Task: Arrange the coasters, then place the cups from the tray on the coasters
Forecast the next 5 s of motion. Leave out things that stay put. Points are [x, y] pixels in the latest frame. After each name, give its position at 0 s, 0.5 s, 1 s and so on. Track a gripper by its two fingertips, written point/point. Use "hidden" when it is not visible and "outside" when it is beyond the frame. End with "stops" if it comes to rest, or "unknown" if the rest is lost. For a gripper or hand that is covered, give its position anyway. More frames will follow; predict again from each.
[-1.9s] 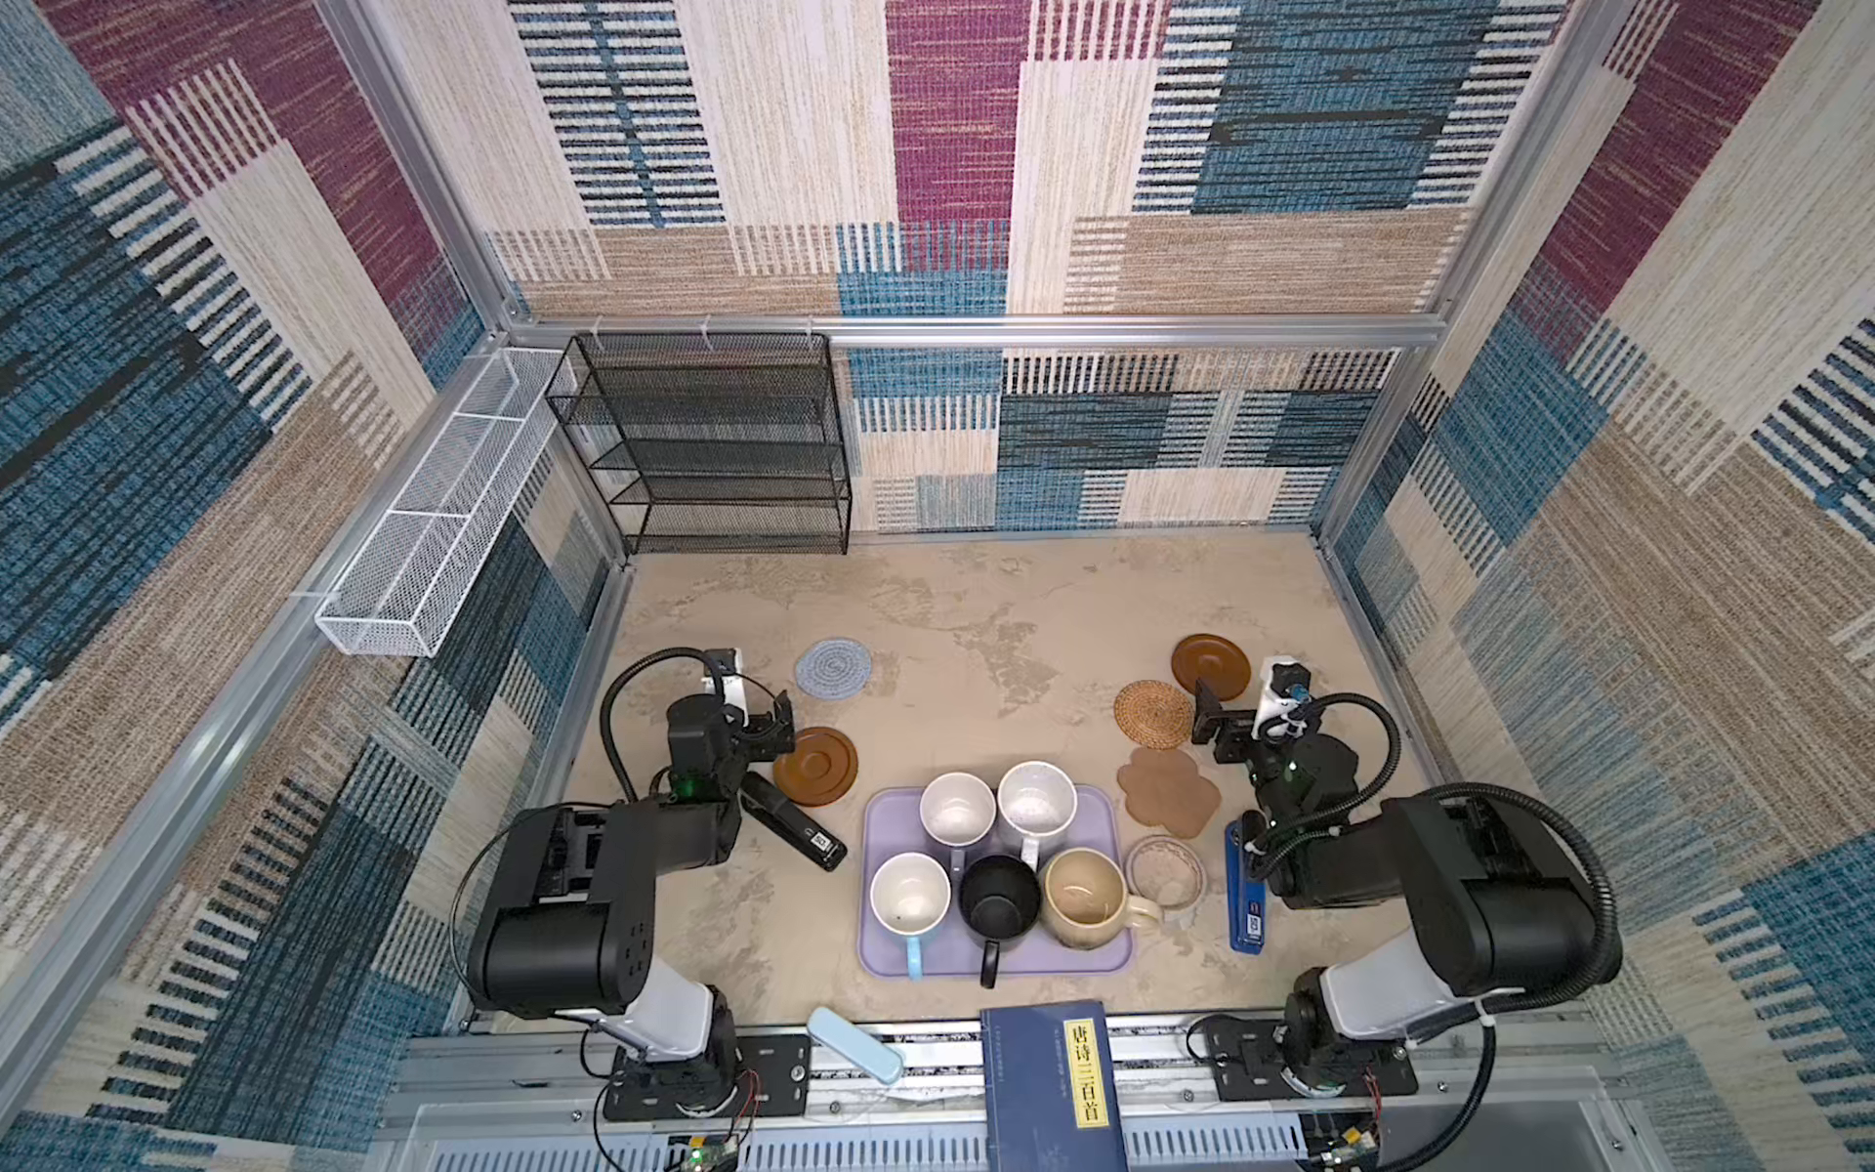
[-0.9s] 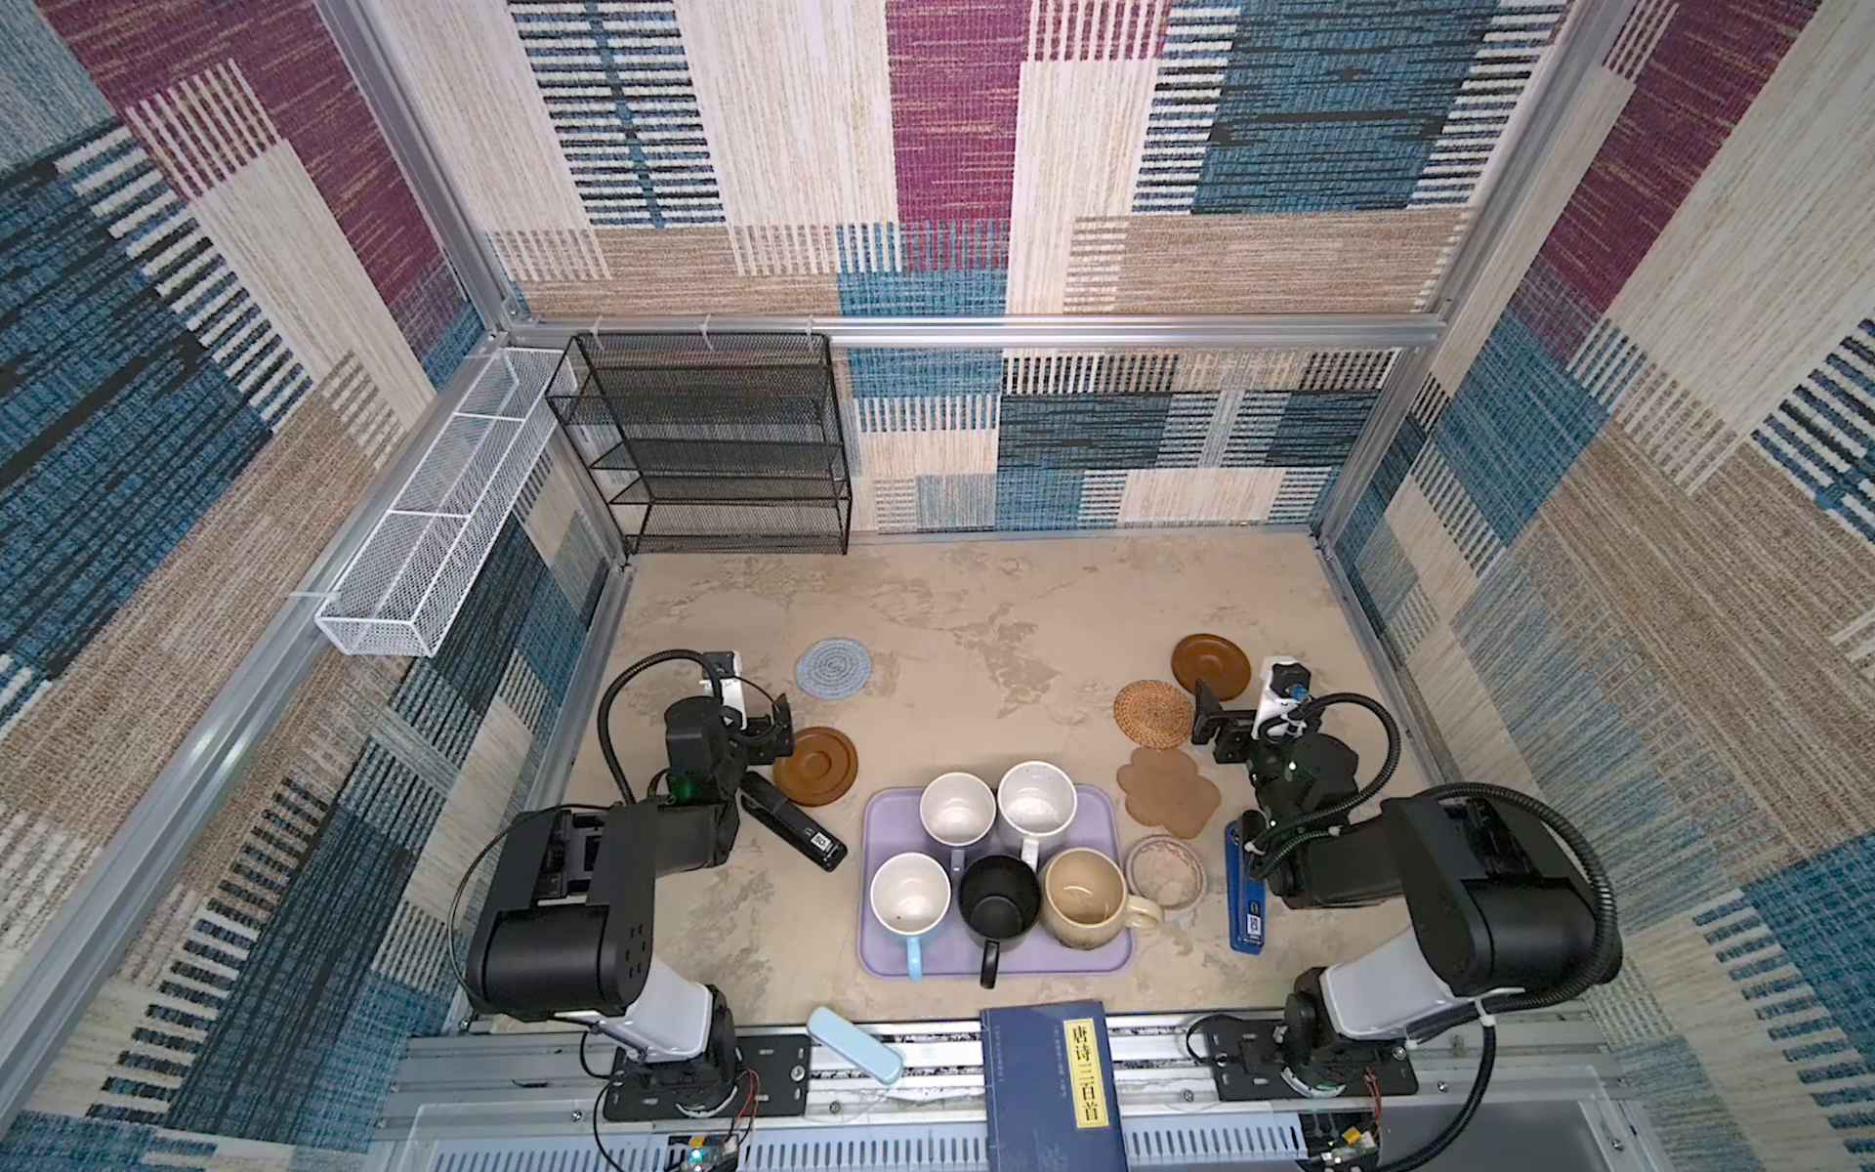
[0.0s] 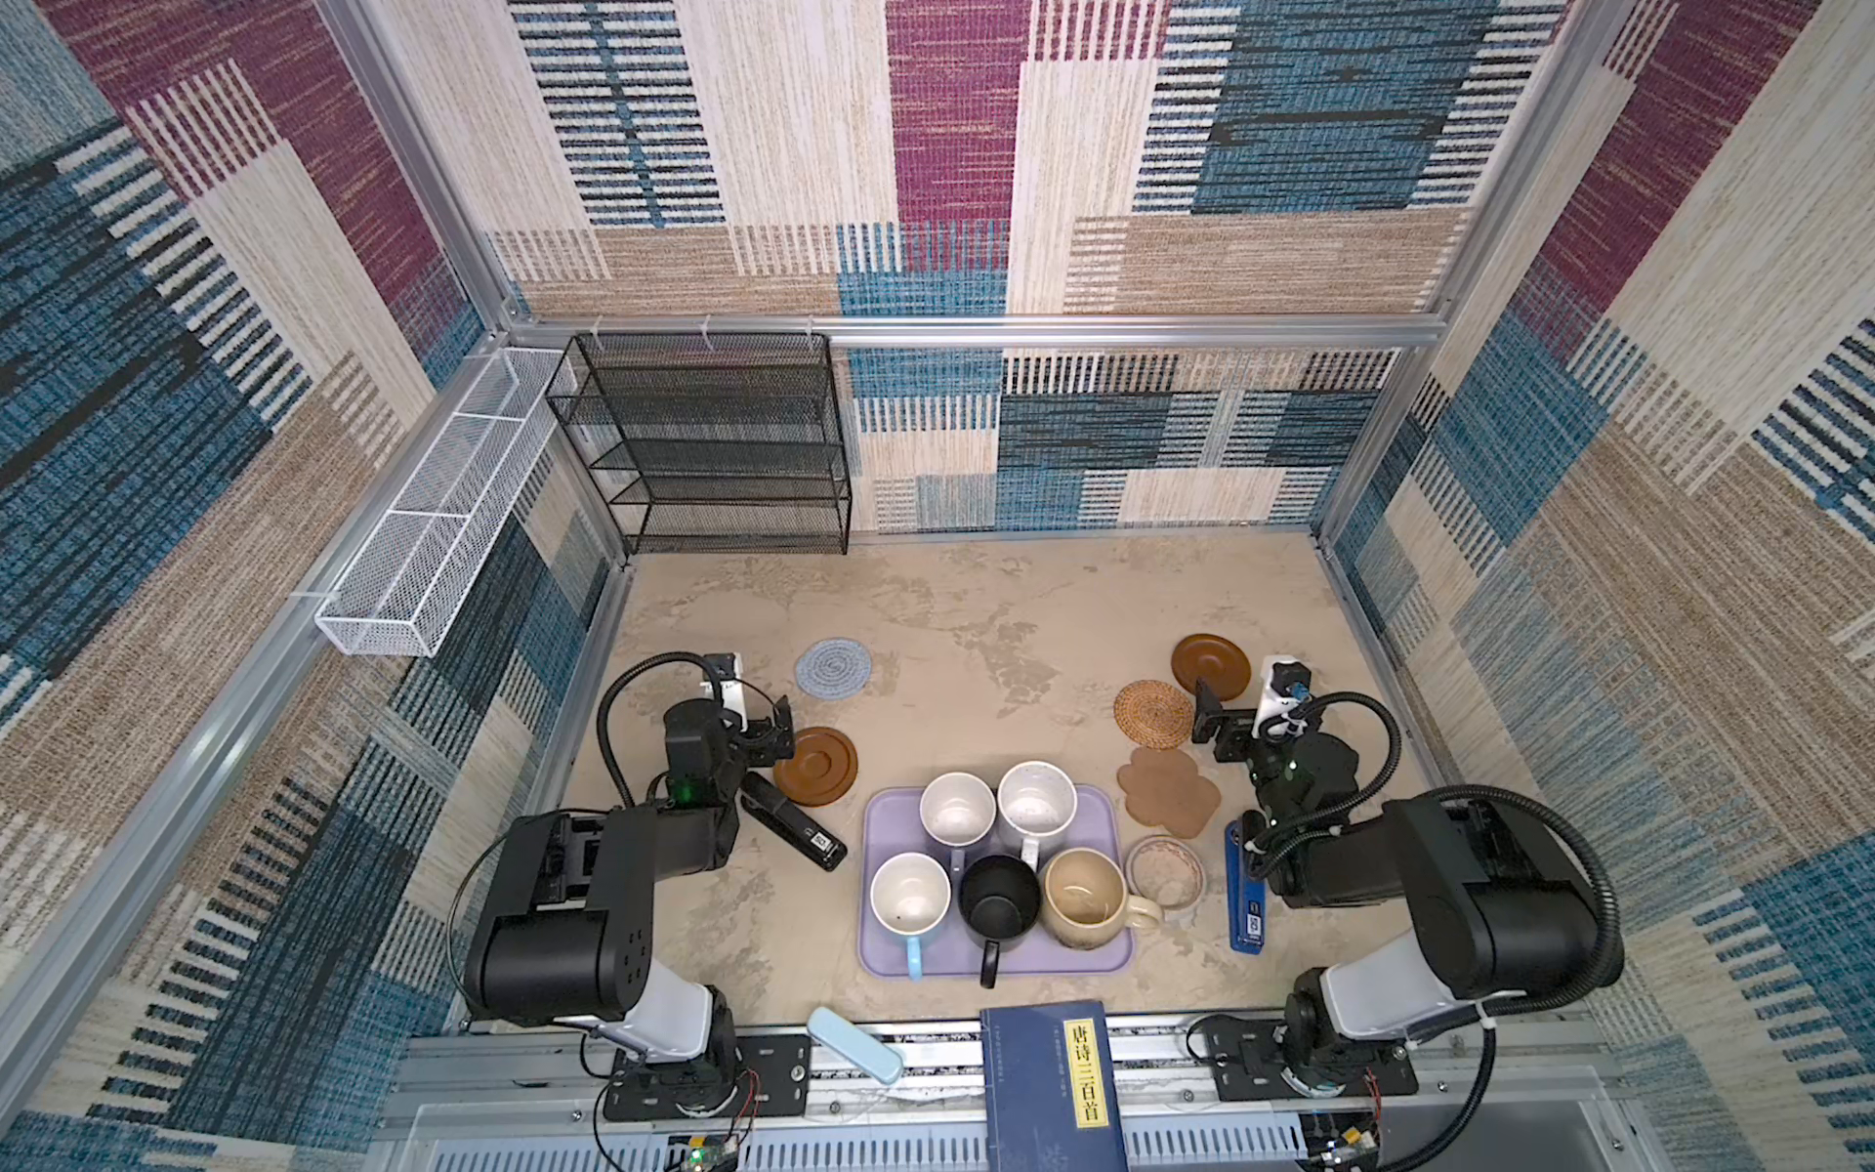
round brown wooden coaster: [814, 768] [814, 768] [814, 768] [814, 768] [814, 768] [814, 768] [814, 768] [814, 768] [825, 762] [880, 736] [934, 709]
robot's left gripper: [713, 703]/[784, 701] [686, 672]/[760, 654] [777, 683]/[836, 660] [794, 679]/[848, 662] [799, 683]/[844, 675] [801, 678]/[847, 669] [790, 691]/[844, 678] [822, 777]/[865, 773] [840, 762]/[870, 760] [901, 726]/[924, 725] [943, 703]/[963, 703]
robot's right gripper: [1201, 680]/[1276, 678] [1226, 617]/[1302, 620] [1155, 646]/[1213, 640] [1050, 661]/[1101, 643] [1026, 675]/[1074, 658] [1026, 674]/[1075, 655] [1036, 653]/[1091, 629] [1042, 680]/[1094, 659] stops

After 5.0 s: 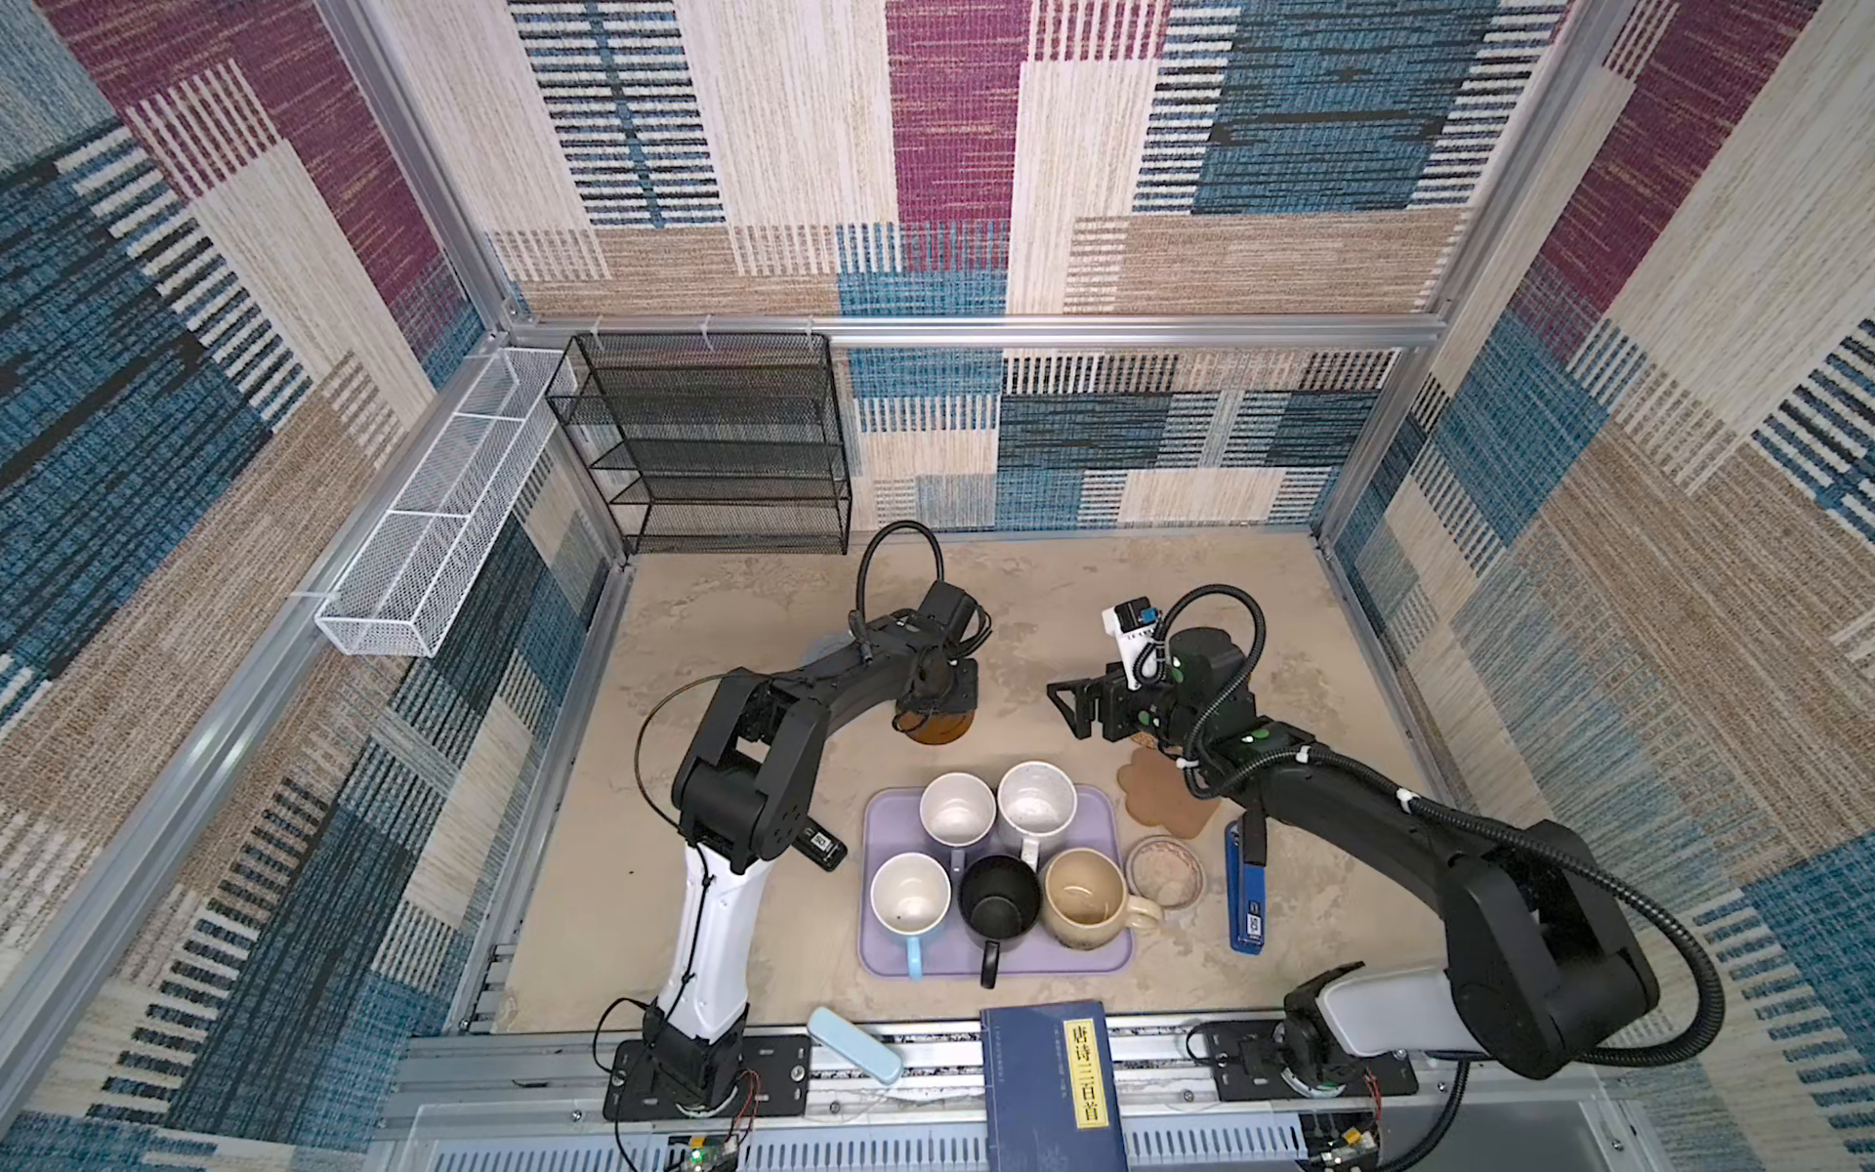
round brown wooden coaster: [934, 709] [927, 686] [920, 665] stops
tan woven rattan coaster: [1154, 712] [1154, 712] [1154, 712] [1154, 712] [1154, 712] [1154, 712] [1148, 708] [1099, 690] [1049, 676] stops
robot's left gripper: [943, 703]/[963, 703] [929, 671]/[954, 669] [914, 659]/[942, 657] [900, 627]/[963, 618] [906, 685]/[970, 675] [958, 698]/[1014, 691] [957, 692]/[1015, 685] [950, 690]/[1009, 683] [928, 687]/[988, 677] stops
robot's right gripper: [1048, 689]/[1104, 670] [1049, 689]/[1106, 670] [1047, 691]/[1103, 673] [1051, 681]/[1109, 663] [1091, 656]/[1157, 654] [1116, 678]/[1167, 683] [1099, 703]/[1137, 704] [1047, 681]/[1074, 680] [989, 666]/[1011, 664] [998, 652]/[1023, 648] [1016, 674]/[1038, 672]

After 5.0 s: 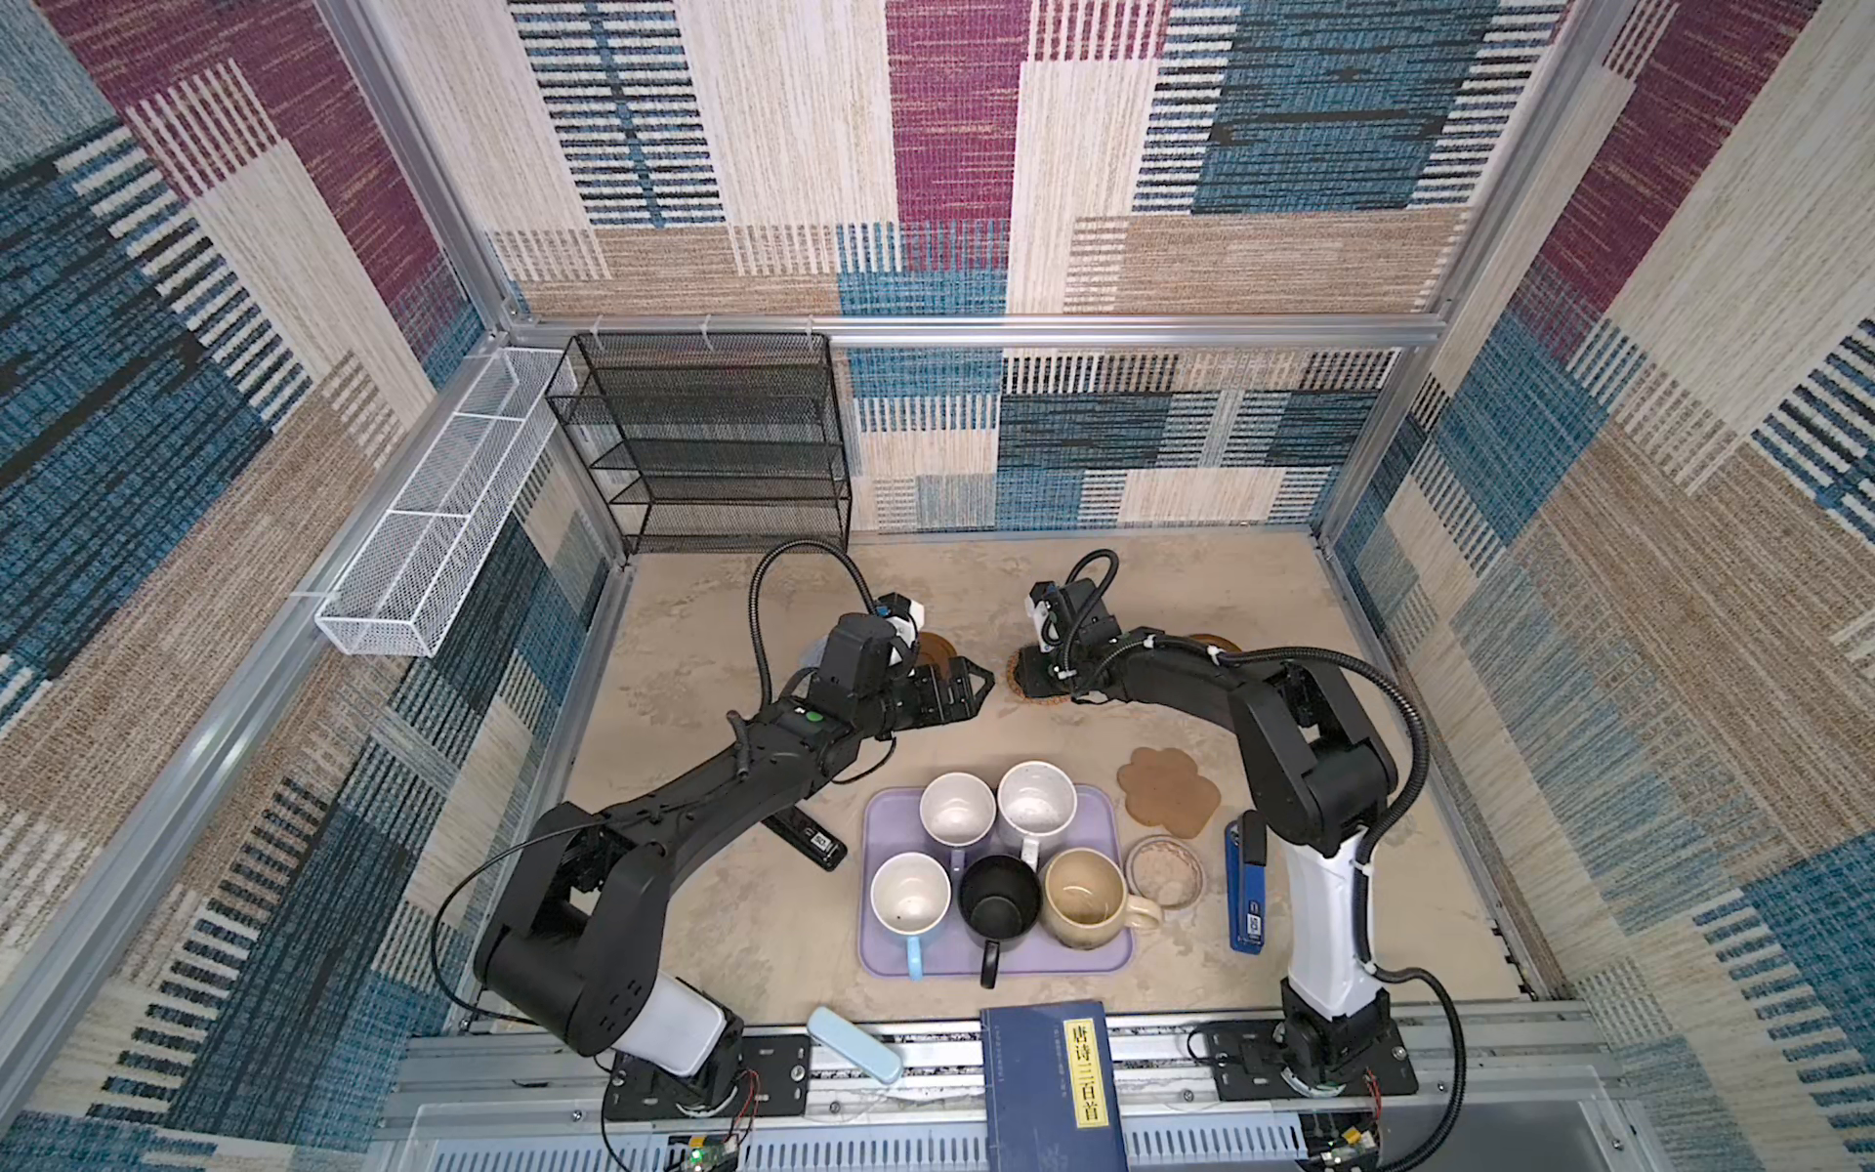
paw-shaped cork coaster: [1166, 788] [1166, 788] [1166, 788] [1166, 788] [1166, 788] [1164, 779] [1148, 758] [1123, 731] [1105, 712] stops
robot's left gripper: [933, 691]/[992, 680] [934, 691]/[993, 679] [933, 687]/[992, 676] [970, 684]/[1025, 678] [1028, 709]/[1092, 716] [1029, 707]/[1094, 713] [1010, 704]/[1074, 706] stops
robot's right gripper: [1016, 674]/[1038, 672] [987, 674]/[1006, 672] [988, 634]/[1011, 631] [1055, 687]/[1124, 683] [1127, 761]/[1189, 765] [1118, 799]/[1174, 799] [1089, 732]/[1128, 734] [1076, 686]/[1115, 692] [1104, 706]/[1149, 710] [1114, 721]/[1146, 724] [1112, 736]/[1156, 737]

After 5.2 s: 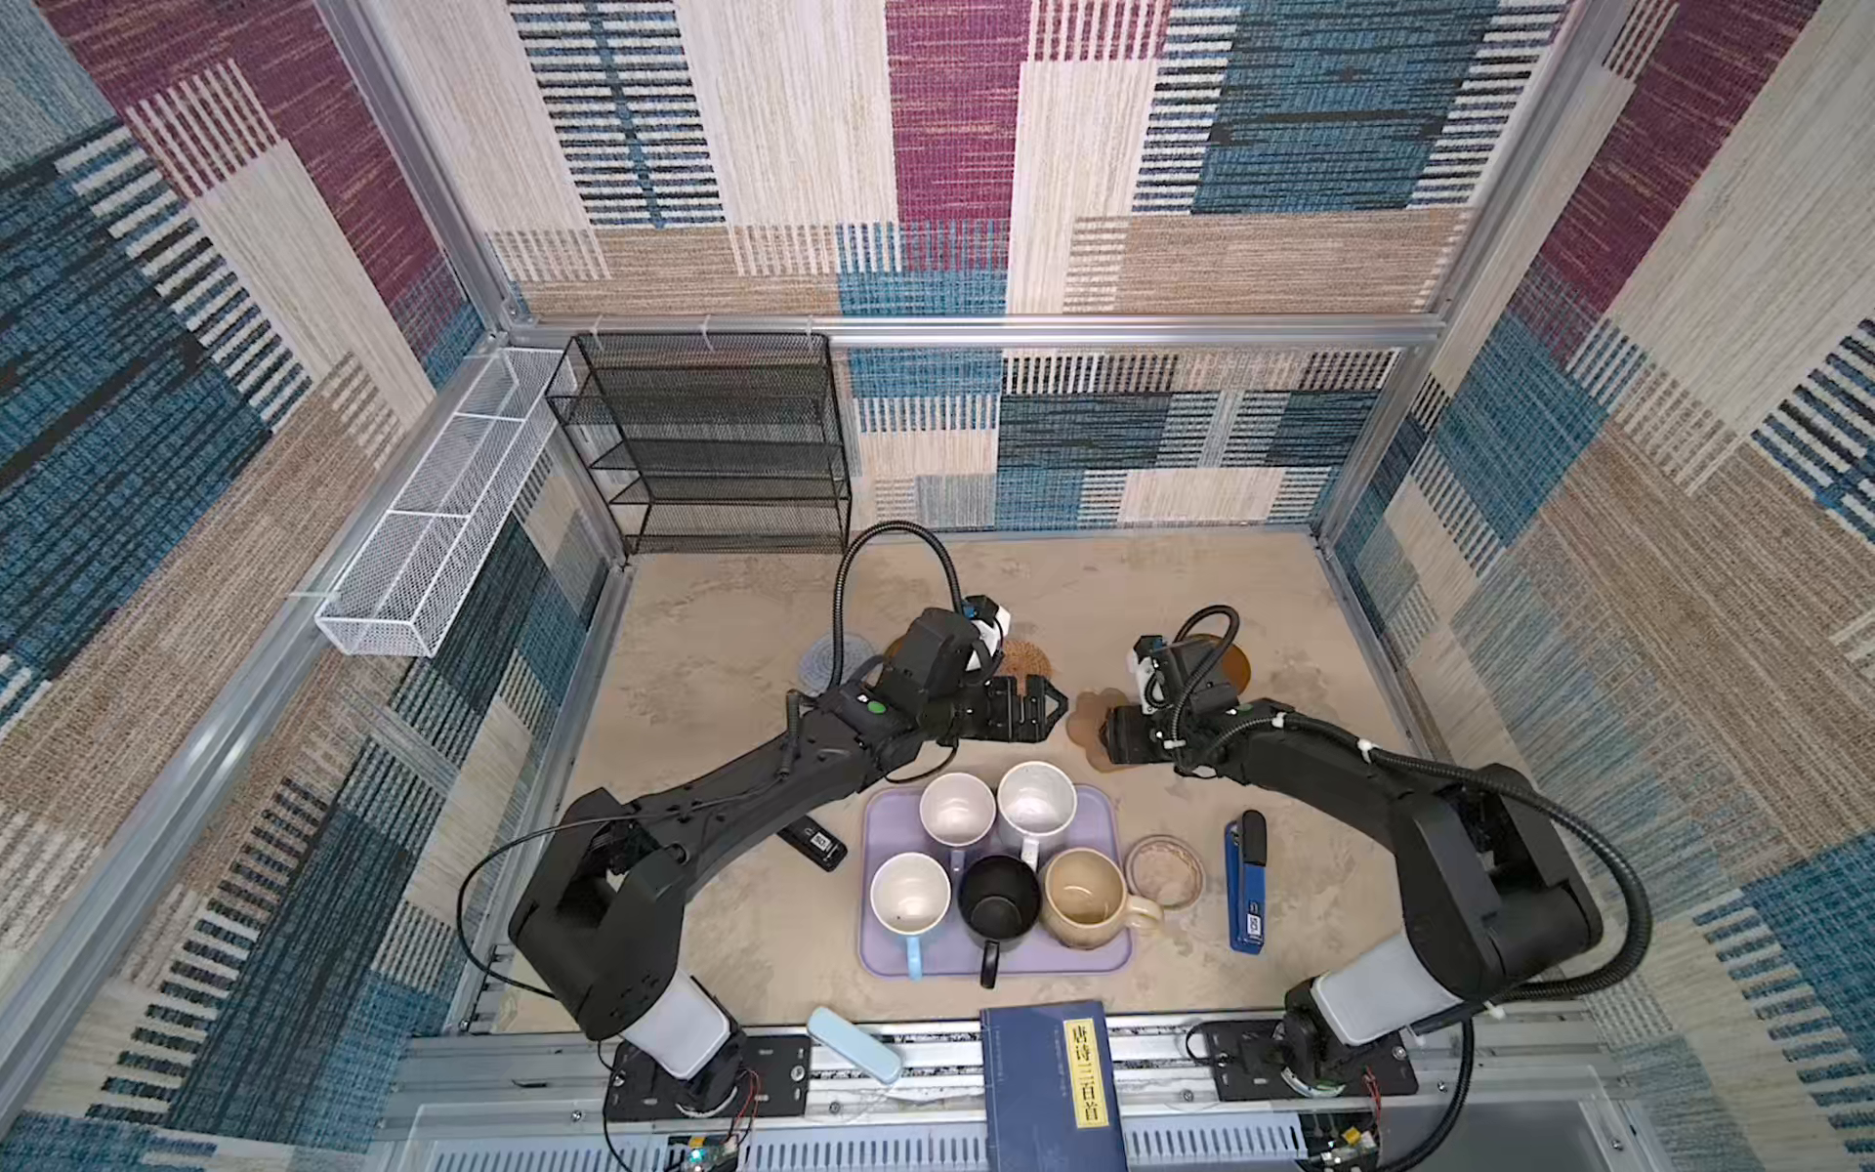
paw-shaped cork coaster: [1107, 727] [1109, 712] [1107, 692] stops
robot's left gripper: [1003, 703]/[1067, 705] [1003, 700]/[1067, 702] [998, 697]/[1062, 697] [1008, 667]/[1072, 669] [1032, 663]/[1097, 665] [1032, 675]/[1097, 675] [1028, 679]/[1092, 680] [1026, 680]/[1090, 681] [1011, 669]/[1075, 671] [992, 678]/[1058, 684] [916, 734]/[979, 733]
robot's right gripper: [1101, 735]/[1147, 733] [1101, 723]/[1139, 722] [1086, 691]/[1128, 691] [1108, 642]/[1176, 649] [1167, 651]/[1211, 659] [1167, 658]/[1204, 664] [1160, 674]/[1191, 679] [1157, 686]/[1189, 690] [1132, 637]/[1196, 642] [1125, 642]/[1182, 644] [1068, 714]/[1097, 688]

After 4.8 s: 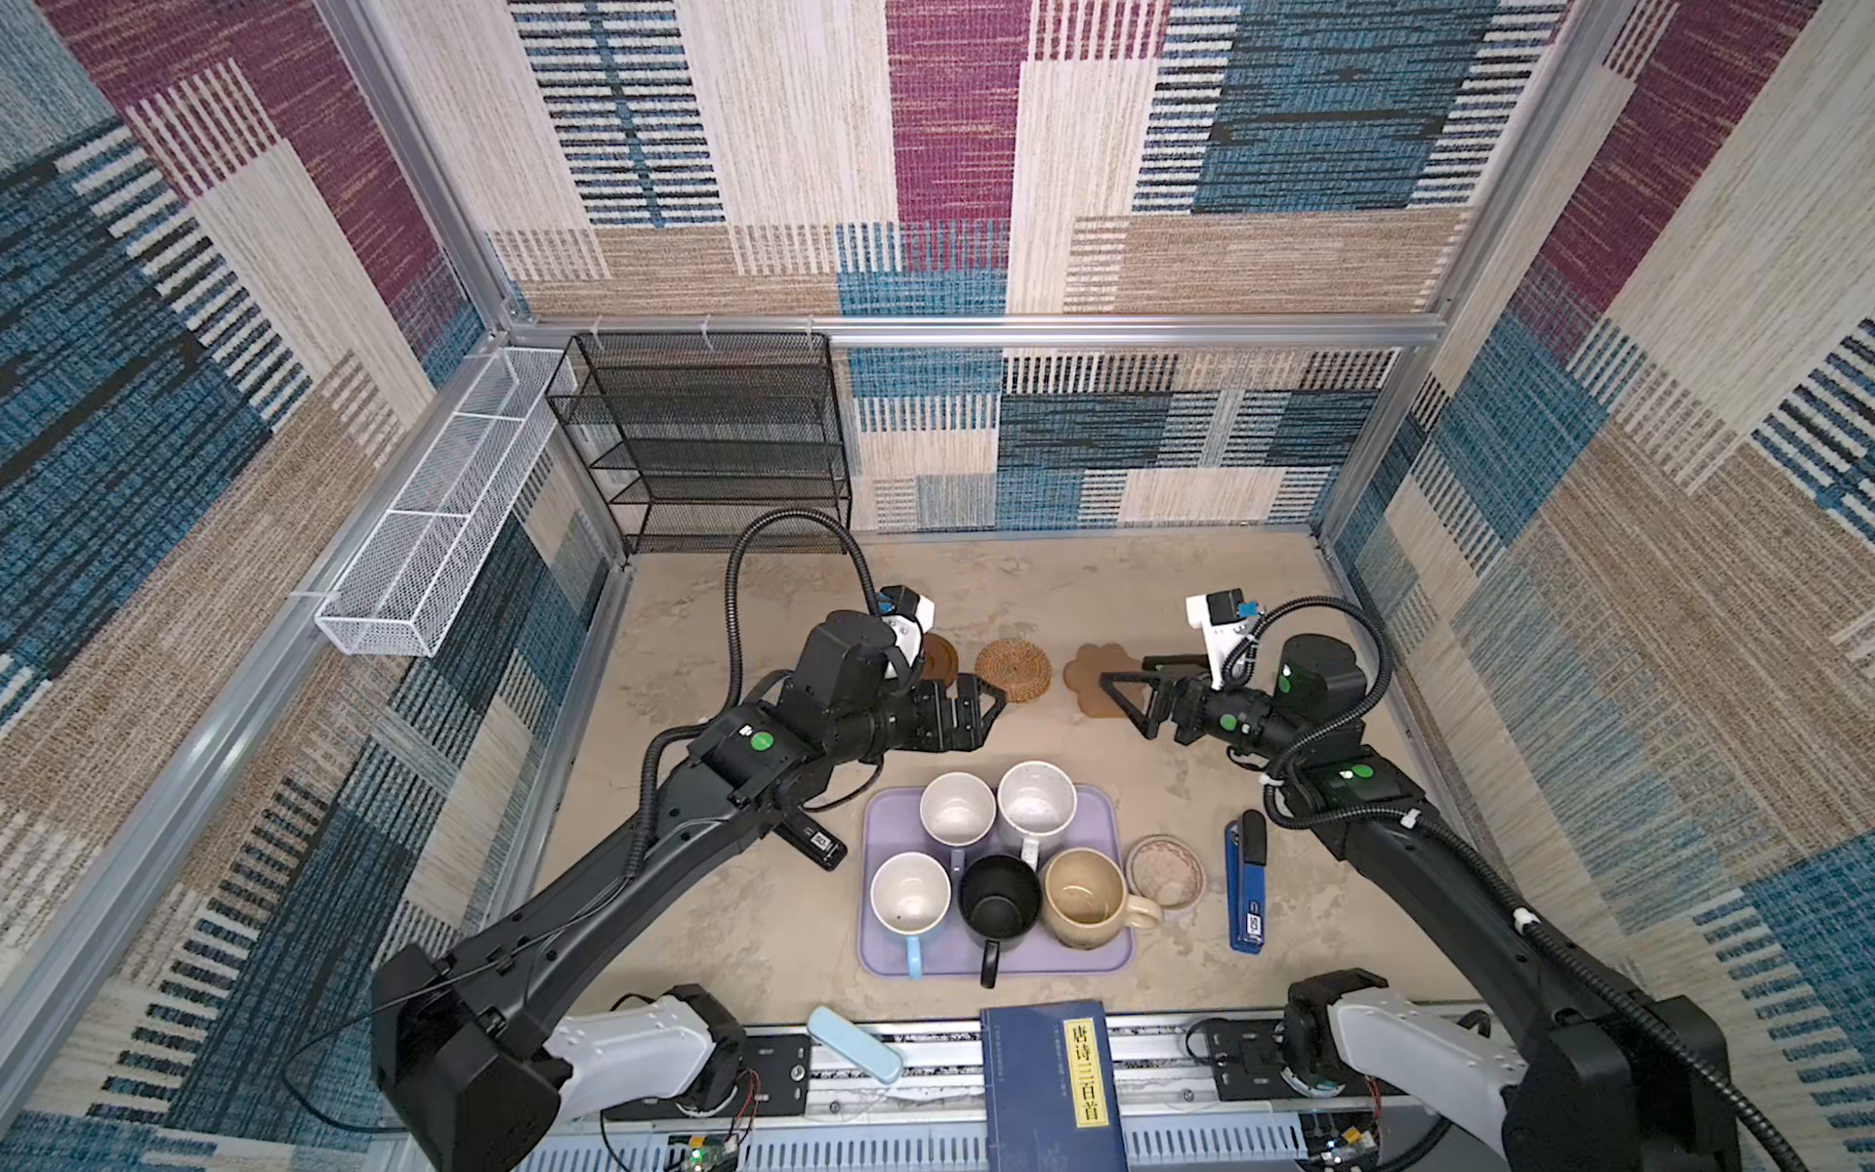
robot's left gripper: [932, 698]/[1004, 700] [925, 794]/[974, 796] [930, 837]/[967, 841] [931, 848]/[965, 852] [937, 849]/[969, 853] [926, 839]/[957, 843] [936, 849]/[963, 853] [944, 849]/[966, 853] [945, 842]/[956, 843] [913, 782]/[925, 782] [847, 681]/[859, 680]
robot's right gripper: [1101, 679]/[1141, 665] [1047, 725]/[1078, 695] [1047, 717]/[1084, 691] [1054, 710]/[1097, 685] [1056, 709]/[1101, 686] [1054, 711]/[1100, 690] [1053, 712]/[1098, 692] [1054, 710]/[1099, 690] [1053, 710]/[1099, 691] [1041, 709]/[1081, 688] [947, 667]/[986, 644]

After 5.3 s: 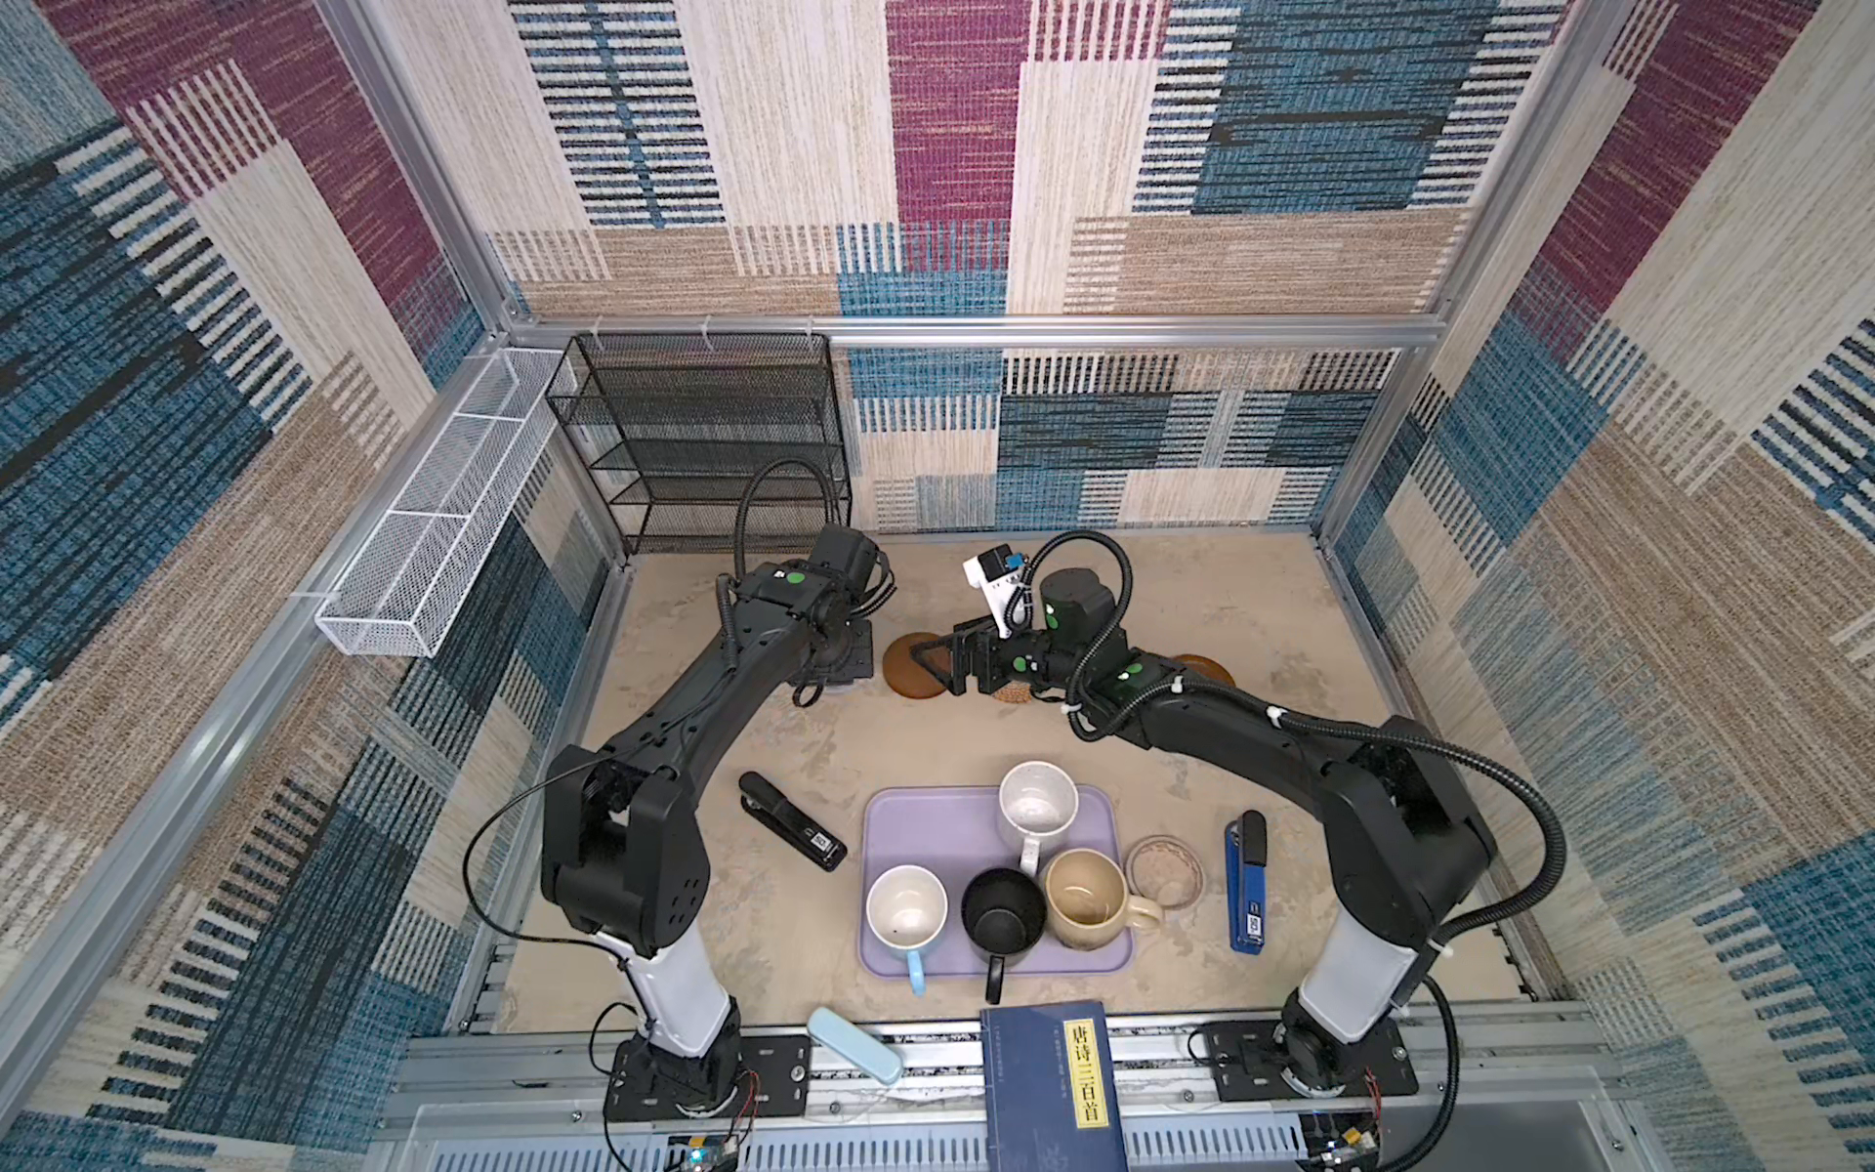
robot's left gripper: [829, 670]/[840, 670] [835, 663]/[845, 662] [836, 671]/[846, 670] [830, 676]/[840, 675] [812, 677]/[856, 672] [805, 677]/[877, 662] [885, 709]/[939, 696] [912, 777]/[964, 770] stops
robot's right gripper: [913, 650]/[954, 631] [904, 647]/[948, 632] [915, 660]/[962, 644] [919, 666]/[966, 651] [923, 663]/[972, 649] [975, 679]/[1031, 666] [1036, 778]/[1092, 768] [1020, 836]/[1070, 825] [1021, 845]/[1065, 836] [1020, 835]/[1059, 827] [1017, 832]/[1057, 823]

